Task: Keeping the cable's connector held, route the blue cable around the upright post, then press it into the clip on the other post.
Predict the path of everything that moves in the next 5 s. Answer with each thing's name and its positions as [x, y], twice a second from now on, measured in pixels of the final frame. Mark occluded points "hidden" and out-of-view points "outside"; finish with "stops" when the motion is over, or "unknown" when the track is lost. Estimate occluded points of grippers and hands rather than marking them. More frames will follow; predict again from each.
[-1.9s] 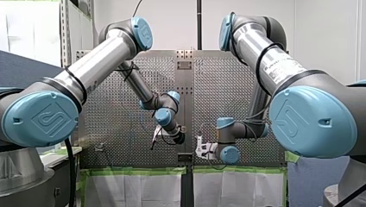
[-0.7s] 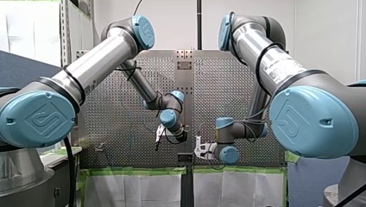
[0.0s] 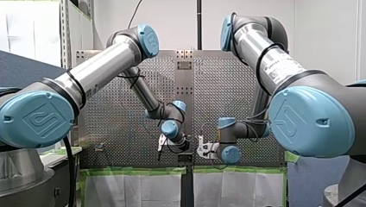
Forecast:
thin blue cable: [148, 135] [149, 137] [152, 138] [153, 139] [155, 140] stops
robot's right gripper: [212, 147] [215, 147] [221, 145] [223, 146] [227, 145] [230, 144] [232, 141] [232, 141] [235, 145] [237, 143] [237, 141]

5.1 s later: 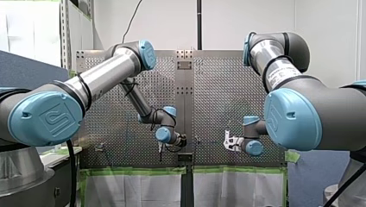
thin blue cable: [157, 139] [157, 139] [157, 139] [157, 139] [157, 139] [157, 139] [157, 139] [157, 138] [157, 137] [158, 131] [158, 126]
robot's left gripper: [186, 142] [188, 146] [192, 143] [191, 145] [193, 144] [196, 145] [198, 143] [197, 143] [196, 141] [188, 128] [180, 119]

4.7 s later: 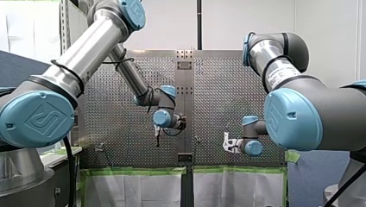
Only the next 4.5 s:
thin blue cable: [158, 128] [158, 125] [158, 122] [158, 119] stops
robot's left gripper: [185, 123] [177, 118] [170, 114] [162, 111] [157, 110] stops

